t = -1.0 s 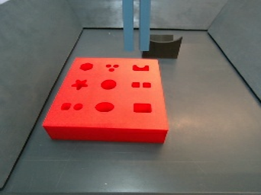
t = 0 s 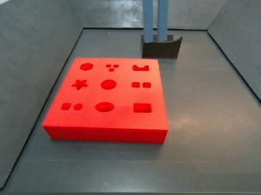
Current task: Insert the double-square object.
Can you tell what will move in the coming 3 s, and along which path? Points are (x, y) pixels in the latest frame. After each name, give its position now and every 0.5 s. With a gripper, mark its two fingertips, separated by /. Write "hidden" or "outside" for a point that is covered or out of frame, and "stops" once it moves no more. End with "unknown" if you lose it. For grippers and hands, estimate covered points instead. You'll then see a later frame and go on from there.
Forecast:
blue double-square peg: (156, 0) (157, 0) (147, 24) (144, 44) (143, 49) (143, 53) (142, 57)
robot gripper: outside outside (133, 13)/(162, 11) (130, 35)/(158, 36) (130, 40)/(157, 41) (130, 44)/(157, 45) (130, 48)/(156, 50)

